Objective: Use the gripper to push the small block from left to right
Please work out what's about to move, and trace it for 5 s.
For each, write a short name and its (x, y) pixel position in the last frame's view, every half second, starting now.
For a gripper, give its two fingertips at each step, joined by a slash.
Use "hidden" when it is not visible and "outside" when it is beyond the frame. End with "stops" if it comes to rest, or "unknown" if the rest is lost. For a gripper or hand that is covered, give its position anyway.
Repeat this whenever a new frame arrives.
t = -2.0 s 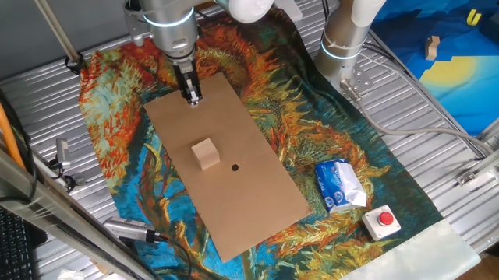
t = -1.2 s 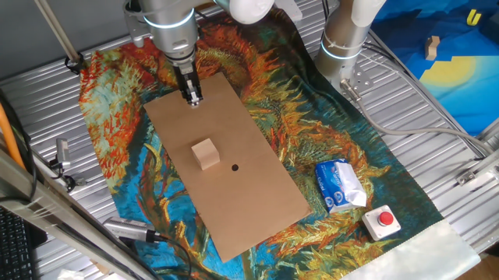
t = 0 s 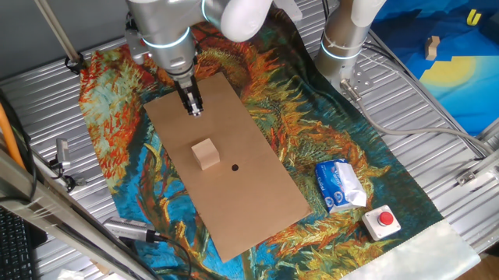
robot gripper: (194, 116)/(200, 114) (195, 119)/(201, 118) (195, 122)/(200, 121) (193, 125)/(199, 123) (191, 128)/(197, 126) (187, 131)/(193, 130) (187, 132)/(193, 131) (185, 137)/(190, 135) (186, 139)/(191, 138) (187, 142)/(192, 140) (188, 144)/(193, 143)

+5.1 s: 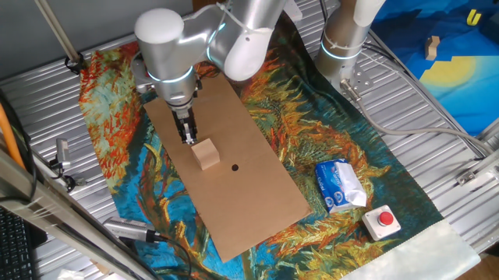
small wooden block: (206, 154) (207, 154) (208, 156) (209, 158) (210, 158) (212, 159) stops
robot gripper: (188, 145)/(193, 143) (189, 148)/(194, 146) (190, 154)/(195, 152) (192, 155)/(198, 153) (197, 149)/(203, 147) (199, 149)/(205, 148) (200, 152)/(206, 151) (199, 152)/(204, 150) (197, 150)/(202, 148) stops

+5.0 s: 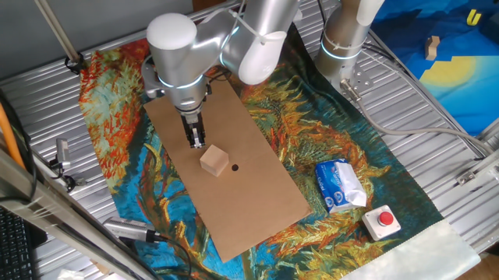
robot gripper: (196, 149)/(201, 147) (196, 148)/(202, 146) (199, 148)/(204, 146) (201, 149)/(206, 147) (203, 152)/(208, 149) (204, 155)/(210, 153) (204, 159)/(210, 156) (199, 151)/(204, 149) (194, 142)/(199, 139) stops

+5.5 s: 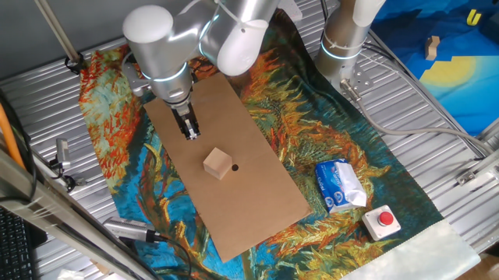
robot gripper: (192, 139)/(197, 137) (191, 146)/(197, 144) (191, 152)/(197, 150) (191, 156)/(196, 155) (190, 161)/(196, 159) (190, 165)/(195, 163) stops

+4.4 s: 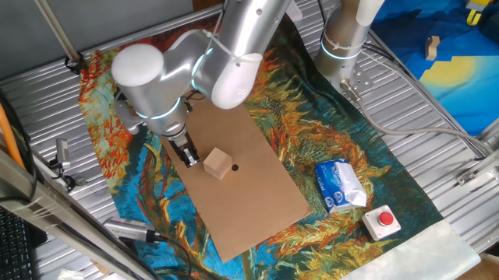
robot gripper: (192, 166)/(197, 163) (192, 166)/(197, 163) (192, 166)/(197, 163) (194, 166)/(200, 163) (203, 170)/(208, 166) (201, 174)/(207, 171) (195, 173)/(200, 170) (188, 173)/(194, 169) (180, 174)/(185, 171) (167, 182)/(173, 179) (168, 181)/(174, 178)

